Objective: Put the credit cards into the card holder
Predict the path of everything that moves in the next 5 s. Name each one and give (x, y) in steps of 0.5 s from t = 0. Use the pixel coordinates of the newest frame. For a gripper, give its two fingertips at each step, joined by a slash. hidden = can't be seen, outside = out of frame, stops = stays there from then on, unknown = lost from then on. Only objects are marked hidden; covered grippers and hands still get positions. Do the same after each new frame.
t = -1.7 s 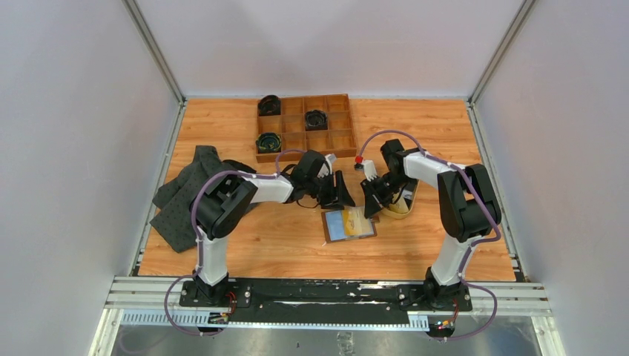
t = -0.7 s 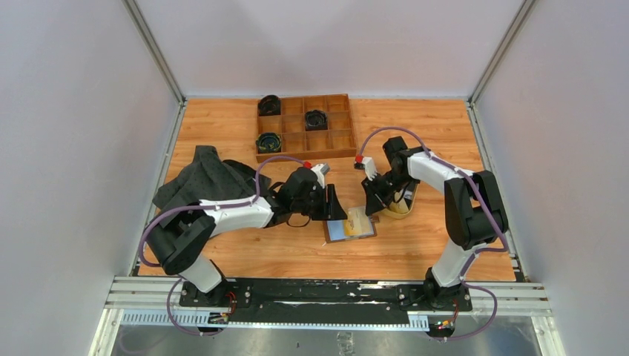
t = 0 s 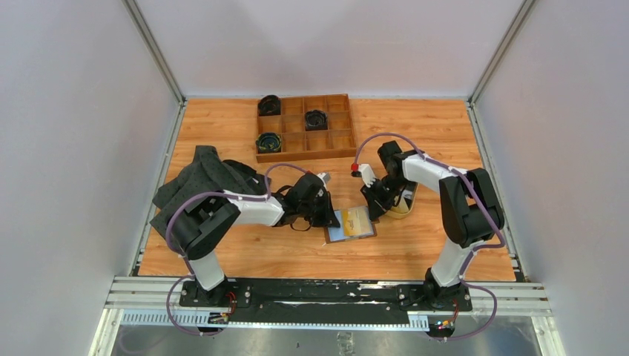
robot's left gripper: (339, 225)/(340, 225) (346, 223)/(346, 223) (352, 218)/(353, 218) (338, 213)/(343, 213) (339, 217)/(350, 216) (343, 223)/(354, 221) (346, 223)/(356, 221) (351, 222)/(360, 220) stops

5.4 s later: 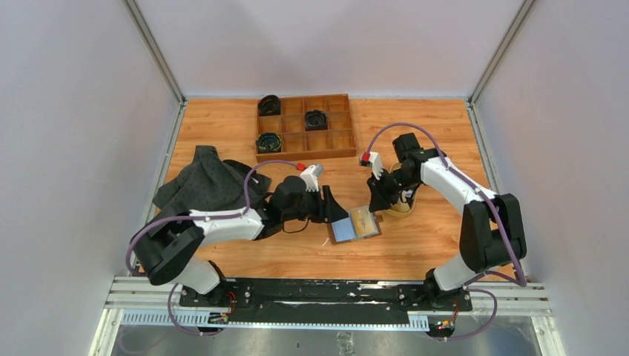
robot's left gripper: (339, 213)/(348, 214) (313, 211)/(322, 212) (301, 213)/(315, 212) (315, 223)/(324, 220) (319, 223)/(328, 220) (331, 223)/(340, 220) (337, 223)/(344, 220) (342, 222)/(342, 222) (337, 222)/(337, 222) (319, 216)/(326, 214) (288, 195)/(308, 198)
robot's right gripper: (370, 210)/(371, 207) (361, 217)/(361, 214) (349, 222)/(348, 221) (349, 228)/(349, 228) (355, 223)/(355, 223) (356, 222)/(356, 222) (356, 222)/(356, 222) (357, 221)/(357, 221) (354, 227)/(354, 224) (379, 192)/(382, 184) (393, 191)/(403, 184)

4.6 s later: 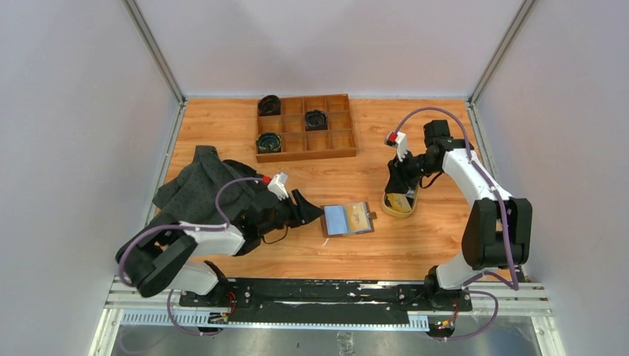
yellow credit card: (399, 203) (399, 202) (399, 203) (397, 204) (395, 205) (392, 206) (391, 206) (393, 195) (394, 184) (393, 178) (393, 177)
robot's left gripper: (315, 213)/(323, 210) (283, 194)/(303, 196) (275, 205)/(296, 205) (275, 206)/(295, 205) (274, 206)/(295, 205) (274, 206)/(295, 205) (274, 206)/(295, 205) (279, 206)/(299, 208) (302, 203)/(316, 205) (327, 191)/(334, 186) (359, 182)/(365, 176)
robot's right gripper: (385, 191)/(389, 184) (394, 192)/(405, 185) (393, 197)/(405, 190) (390, 198)/(401, 193) (387, 197)/(393, 194) (385, 197)/(387, 197) (387, 200)/(388, 200) (395, 191)/(395, 191) (404, 173)/(404, 173) (399, 171)/(399, 171) (399, 169)/(399, 169)

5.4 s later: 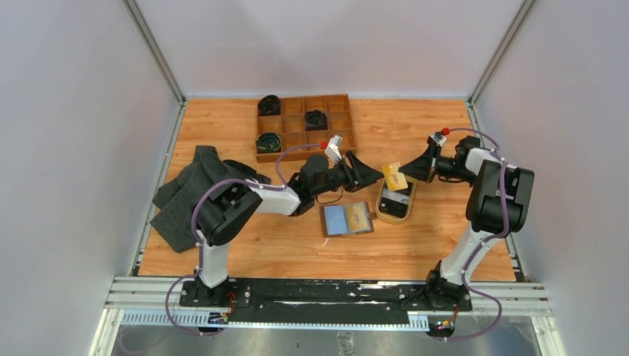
robot's left gripper: (377, 180)/(383, 175) (388, 182)/(393, 178) (395, 184)/(397, 182) (400, 181)/(400, 181) (394, 180)/(394, 180) (395, 185)/(396, 185) (388, 190)/(395, 189) (391, 187)/(397, 186) (395, 189)/(397, 188) (398, 188)/(398, 188) (393, 181)/(393, 181)

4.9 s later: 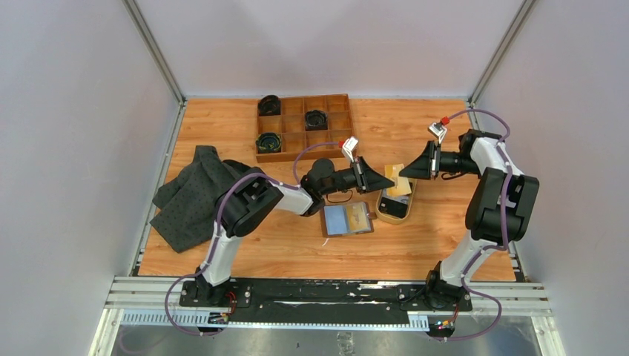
yellow credit card: (395, 180) (389, 171) (386, 173) (378, 178) (356, 187) (325, 200) (310, 212) (307, 215) (308, 218) stops
yellow credit card: (400, 179) (394, 170) (392, 172) (392, 173) (396, 179) (400, 187) (397, 194) (396, 196) hidden hidden hidden
robot's left gripper: (394, 182)/(394, 182) (388, 175)/(388, 175) (384, 176)/(384, 176) (378, 177)/(378, 177) (357, 191)/(357, 191) (322, 202)/(322, 202) (307, 219)/(307, 219) (306, 220)/(306, 220) (307, 223)/(307, 223) stops
robot's right gripper: (399, 173)/(400, 174) (399, 176)/(399, 176) (398, 176)/(398, 176) (397, 176)/(397, 176) (404, 183)/(404, 183) (408, 190)/(408, 190) (406, 194)/(408, 194) (409, 182)/(414, 180) (389, 203)/(397, 181) (371, 226)/(371, 212) (377, 221)/(378, 214)

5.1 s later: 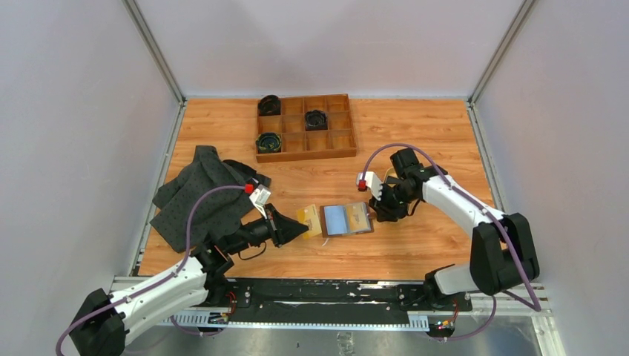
oval yellow tray: (398, 193) (401, 192) (405, 184) (408, 179) stops
yellow credit card: (310, 221) (309, 222) (312, 224) (320, 227) (334, 220) (344, 220) (353, 220) stops
robot's left gripper: (308, 226)/(308, 226) (307, 227)/(307, 227) (308, 228)/(308, 228) (318, 230)/(318, 230) (333, 225)/(333, 225) (344, 222)/(344, 222) (351, 224)/(351, 224) (350, 224)/(351, 225) (317, 205)/(326, 217) (293, 205)/(306, 214) (297, 219)/(312, 222)
robot's right gripper: (378, 220)/(379, 214) (381, 218)/(382, 216) (400, 206)/(401, 204) (378, 214)/(380, 205) (365, 223)/(364, 211) (359, 216)/(358, 209) (356, 211)/(355, 209) (355, 210)/(355, 210) (360, 217)/(360, 217) stops

